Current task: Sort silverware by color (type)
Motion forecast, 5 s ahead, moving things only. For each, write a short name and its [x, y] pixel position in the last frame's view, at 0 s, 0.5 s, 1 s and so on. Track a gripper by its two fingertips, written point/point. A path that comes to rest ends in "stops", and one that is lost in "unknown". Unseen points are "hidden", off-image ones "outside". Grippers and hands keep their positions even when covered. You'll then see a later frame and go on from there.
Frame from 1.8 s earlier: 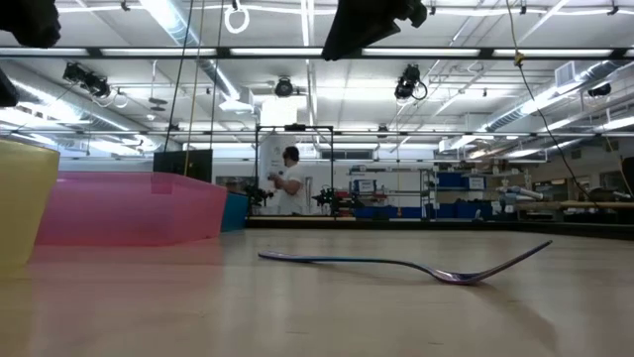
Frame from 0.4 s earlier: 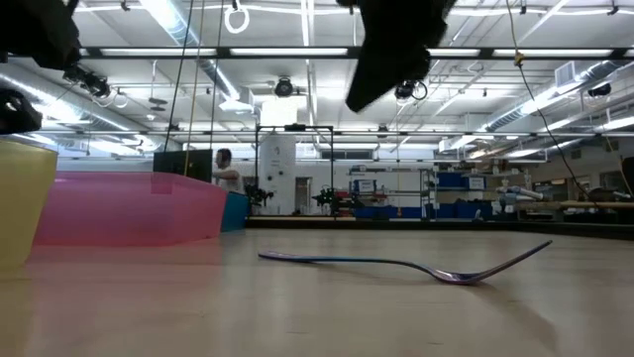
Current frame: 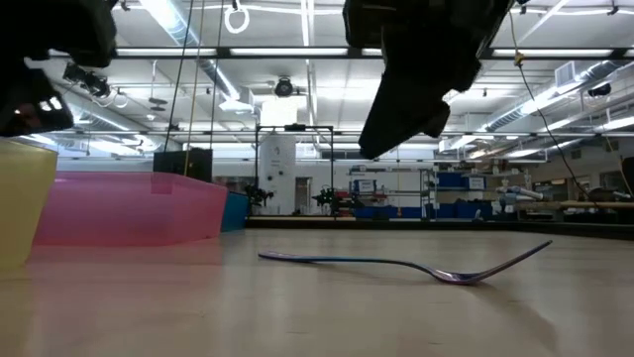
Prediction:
iridescent metal fork: [406, 264] [406, 264] [406, 264] [405, 264] [386, 261] [371, 209] [357, 127] [332, 81] [314, 57] [311, 28] [313, 14]
robot's left gripper: outside [87, 60]/[67, 27] [144, 69]/[131, 44] [151, 71]/[139, 47] [150, 73]/[137, 49] [171, 80]/[162, 61] [233, 100]/[234, 89] [275, 79]/[279, 71] [285, 59]/[289, 51] [293, 37]/[294, 27] [294, 19]/[294, 8]
robot's right gripper: [360, 145]/[362, 154] [340, 120]/[343, 131] [332, 212]/[336, 218] [379, 261]/[383, 262] [376, 275]/[378, 274] [361, 234]/[361, 234] [354, 116]/[354, 115] [336, 88]/[337, 88] [316, 60]/[317, 59] [311, 29]/[311, 29] [312, 13]/[313, 13]

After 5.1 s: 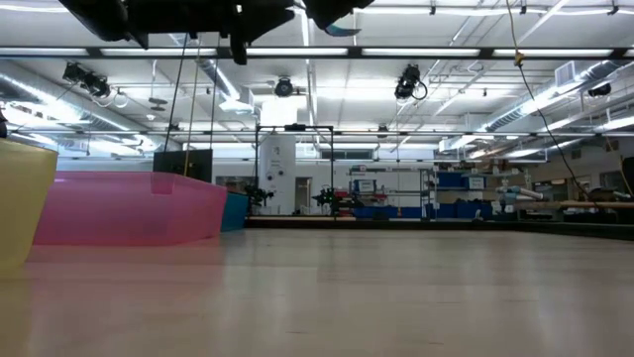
iridescent metal fork: [313, 14] [314, 11] [316, 22] [282, 54] [232, 92] [195, 118] [158, 145] [154, 150] [158, 147] hidden hidden
robot's left gripper: [294, 14]/[294, 3] [293, 3]/outside outside [287, 5]/[287, 5] [212, 88]/[212, 88] [170, 90]/[170, 90] [171, 111]/[170, 110] [175, 113]/[174, 109] [169, 118]/[168, 112] [190, 81]/[188, 74] [189, 110]/[189, 107]
robot's right gripper: [312, 13]/[313, 13] [312, 10]/[312, 9] [310, 20]/[311, 20] [323, 31]/[327, 29] [352, 38]/[356, 34] [355, 43]/[359, 39] [356, 47]/[359, 43] [356, 48]/[359, 44] [356, 49]/[360, 45] [356, 53]/[360, 49] [357, 60]/[360, 56]

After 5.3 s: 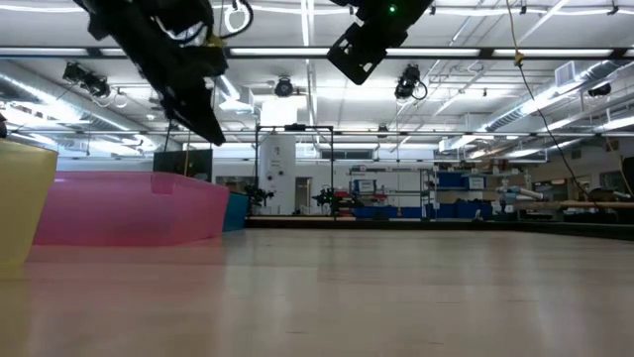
robot's left gripper: [219, 141]/[221, 140] [222, 173]/[225, 173] [180, 189]/[183, 190] [171, 180]/[174, 181] [111, 181]/[112, 182] [133, 160]/[134, 161] [116, 168]/[114, 167] [140, 176]/[135, 173] [137, 192]/[136, 192] [94, 204]/[96, 206] [140, 180]/[140, 179]
robot's right gripper: [354, 62]/[357, 58] [353, 64]/[356, 60] [353, 64]/[356, 60] [351, 68]/[354, 65] [352, 71]/[355, 67] [353, 74]/[356, 70] [351, 75]/[354, 72] [351, 79]/[354, 75] [353, 82]/[355, 78] [353, 84]/[355, 81] [355, 77]/[358, 73]

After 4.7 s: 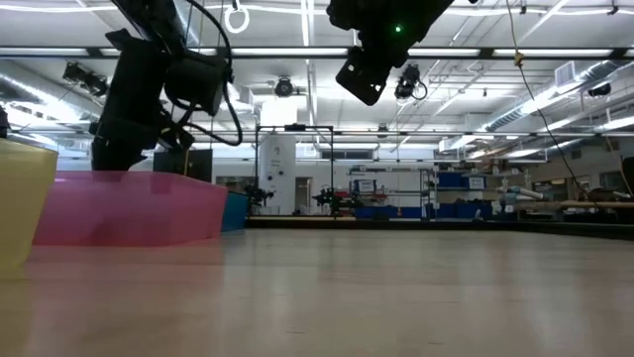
robot's left gripper: [100, 202]/[102, 204] [170, 144]/[170, 139] [182, 67]/[182, 60] [174, 88]/[167, 79] [163, 136]/[155, 131] [161, 144]/[152, 140] [155, 155]/[147, 152] [156, 154]/[148, 150] [163, 129]/[157, 122] [168, 97]/[166, 88] [165, 84]/[163, 74]
robot's right gripper: [352, 85]/[354, 82] [351, 59]/[354, 56] [403, 39]/[405, 40] [435, 62]/[436, 64] [448, 89]/[447, 91] [468, 121]/[465, 122] [480, 143]/[476, 145] [481, 149]/[478, 150] [483, 75]/[480, 78] [500, 22]/[497, 27] [508, 12]/[505, 17]

